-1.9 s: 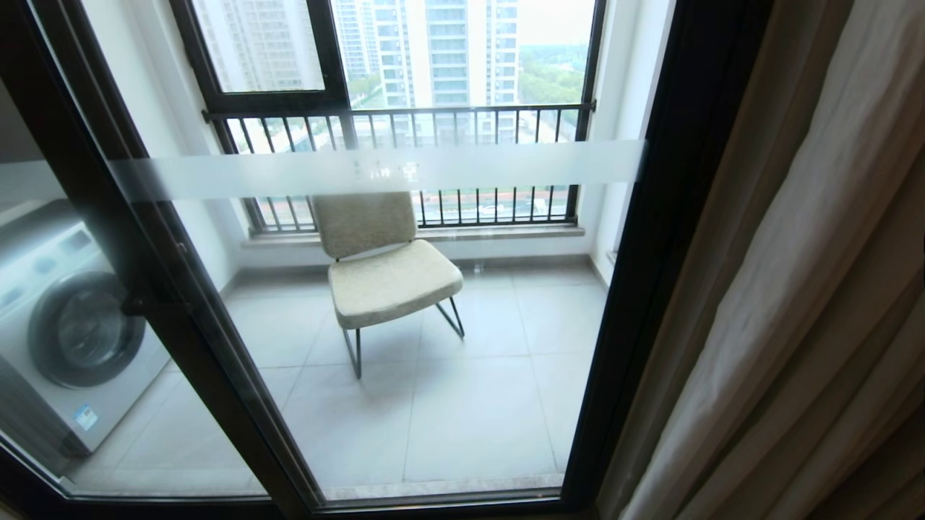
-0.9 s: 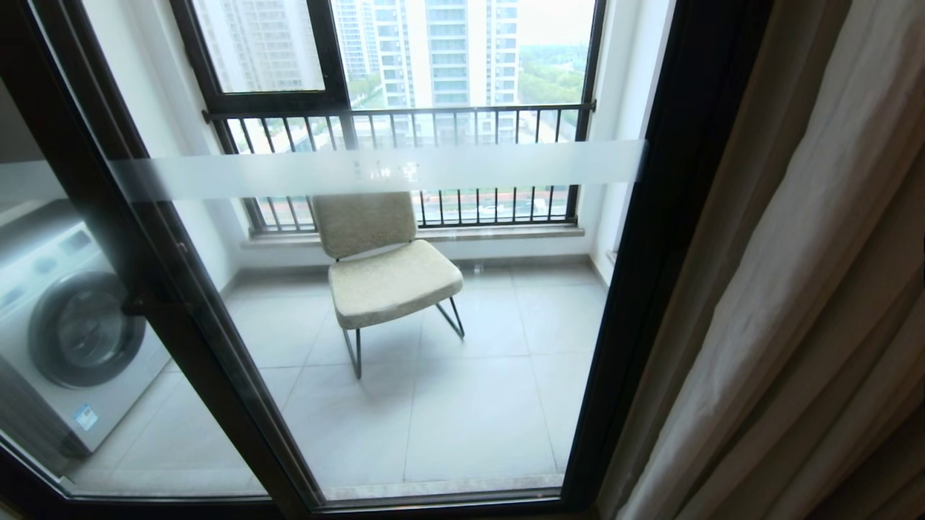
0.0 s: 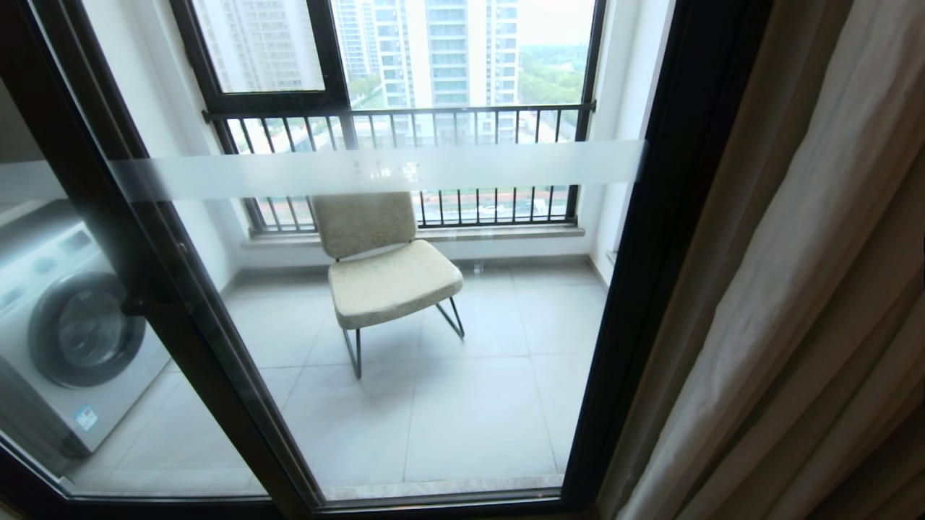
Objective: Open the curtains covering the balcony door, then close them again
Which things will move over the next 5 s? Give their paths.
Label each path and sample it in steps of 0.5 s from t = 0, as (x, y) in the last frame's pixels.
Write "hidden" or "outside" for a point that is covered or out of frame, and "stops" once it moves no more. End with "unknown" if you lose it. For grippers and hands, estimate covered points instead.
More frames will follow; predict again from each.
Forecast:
robot's right gripper: outside outside outside outside outside outside outside (901, 90) (874, 95) (845, 134) (828, 191)

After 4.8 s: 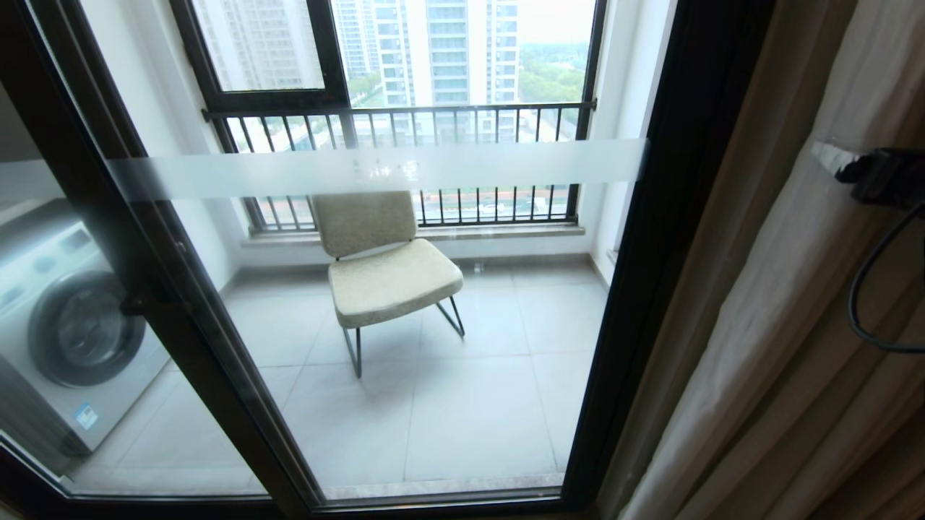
robot's right gripper: (831, 178) (825, 196) (820, 191) (824, 187) (822, 182) (824, 179) (824, 176) (816, 176) (808, 175) (794, 169) (792, 169)

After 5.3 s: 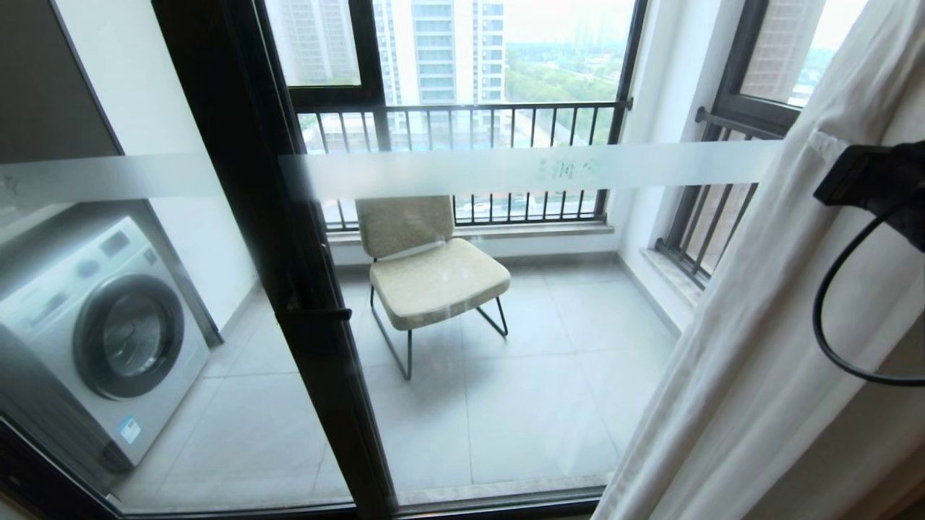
beige curtain: (809, 332) (803, 336) (810, 333) (816, 332) (810, 336) (806, 341) (815, 335) (817, 331) (807, 327) (799, 317) (791, 304)
robot's right gripper: (791, 171) (789, 173) (789, 174) (789, 175) (788, 179) (790, 178) (790, 177) (790, 175) (773, 164) (752, 155) (722, 151)

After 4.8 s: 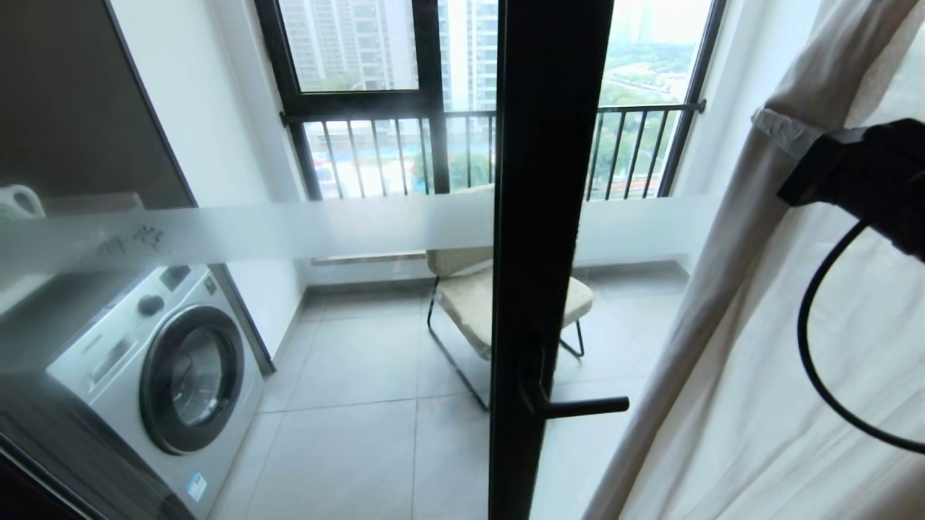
beige curtain: (792, 311) (790, 294) (807, 282) (816, 275) (817, 274) (830, 291) (841, 368) (854, 431) (874, 468) (898, 487) (901, 487)
robot's right gripper: (735, 153) (704, 154) (698, 154) (695, 153) (693, 161) (751, 164) (884, 171) outside outside outside outside

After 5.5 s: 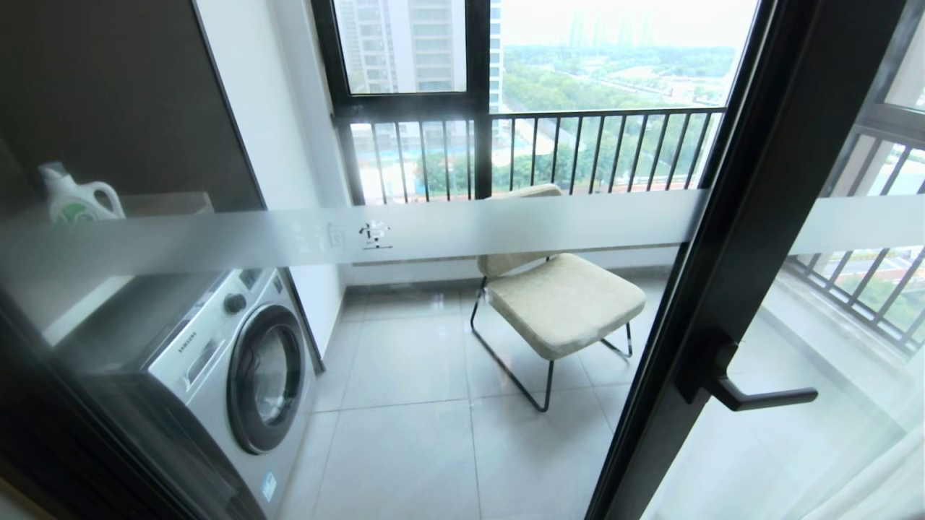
beige curtain: (903, 487) (890, 467) (872, 444) (848, 407) (824, 358) (792, 317) (753, 290) (724, 273) (734, 279) (756, 301) (776, 319)
robot's right gripper: outside outside outside outside (857, 299) (723, 276) (580, 275) (523, 298) (539, 278) (664, 201) (750, 195)

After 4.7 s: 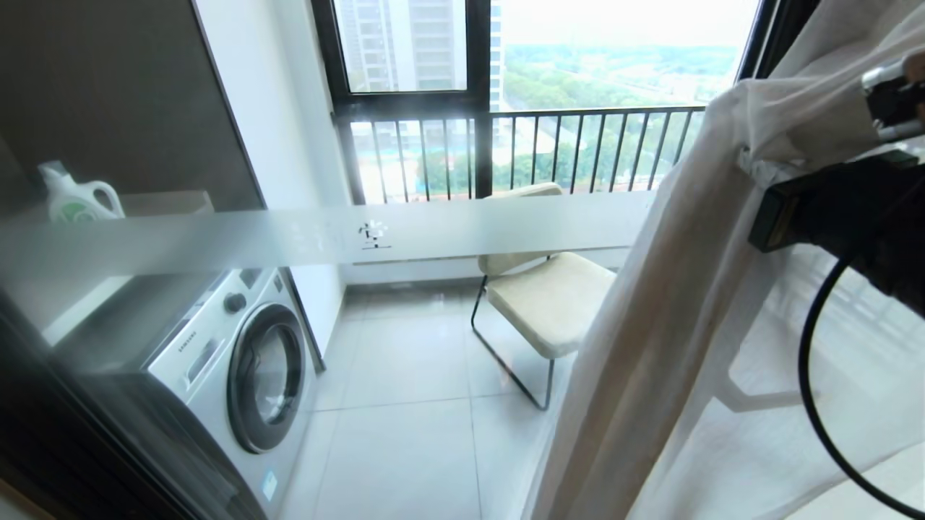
beige curtain: (759, 309) (785, 324) (811, 339) (845, 408) (861, 430) (861, 428) (856, 417) (852, 405) (841, 387) (841, 376) (845, 388)
robot's right gripper: (716, 192) (754, 195) (816, 253) outside outside outside outside outside outside stops

